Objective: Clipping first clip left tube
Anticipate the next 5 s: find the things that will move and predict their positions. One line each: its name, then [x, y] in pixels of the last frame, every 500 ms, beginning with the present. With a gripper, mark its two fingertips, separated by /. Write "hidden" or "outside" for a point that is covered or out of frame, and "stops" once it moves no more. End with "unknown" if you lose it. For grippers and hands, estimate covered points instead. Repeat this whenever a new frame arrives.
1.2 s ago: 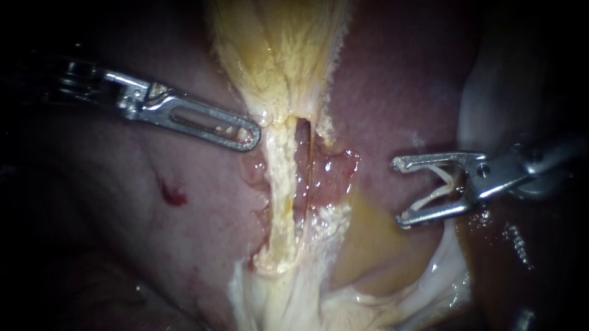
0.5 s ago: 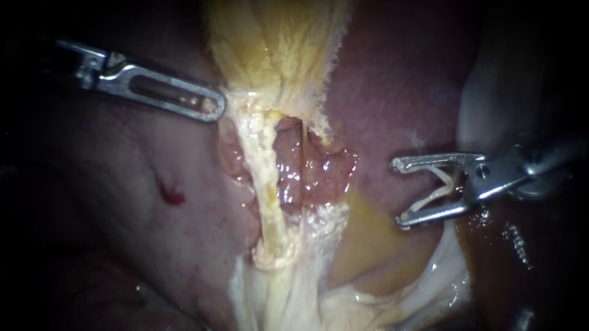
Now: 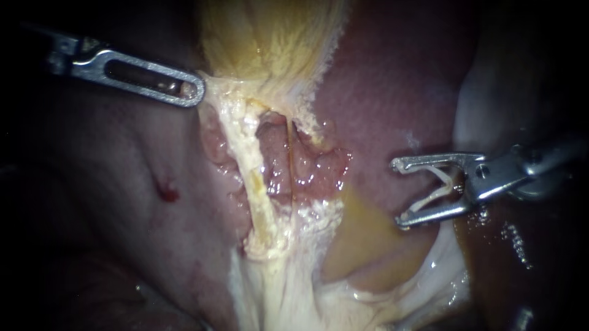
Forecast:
white surgical clip: [428, 188] [396, 192] [344, 202] [316, 207] [306, 206] [298, 209] [290, 213] [279, 221] [267, 228] [258, 235] [255, 239]
thick white duct: [252, 177] [257, 181] [260, 183] [261, 183] [261, 183] [262, 183] [262, 183] [260, 183] [255, 183] [250, 185] [248, 186]
left gripper: [203, 90]/[202, 95] [210, 96]/[208, 101] [215, 99]/[213, 104] [216, 101]/[214, 105] [217, 101]/[215, 106] [217, 101]/[215, 106] [217, 101]/[215, 106] [218, 101]/[216, 106] stops
right gripper: [392, 164]/[397, 224] [362, 167]/[365, 227] [314, 179]/[313, 237] [288, 186]/[285, 240] [277, 188]/[274, 237] [273, 191]/[268, 241] [269, 194]/[263, 245] [258, 200]/[249, 254] [241, 208]/[235, 259] [223, 217]/[227, 268] [216, 222]/[225, 273]

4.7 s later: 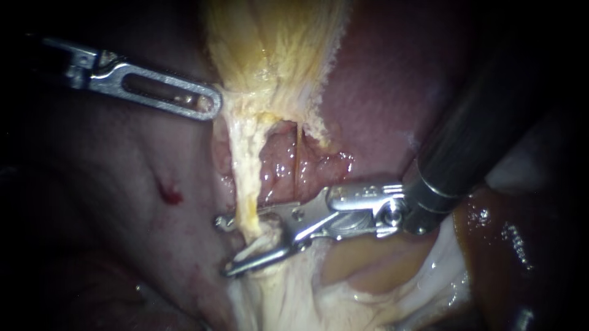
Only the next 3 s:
white surgical clip: [255, 239] [255, 239] [267, 246] [274, 254] [270, 252] [262, 248] [260, 237]
thick white duct: [248, 186] [248, 186] [255, 189] [260, 192] stops
right gripper: [216, 222]/[225, 273] [216, 222]/[225, 273] [228, 228]/[236, 282] [237, 234]/[248, 291] [232, 234]/[243, 289] [229, 242]/[231, 264] [225, 234]/[226, 248]

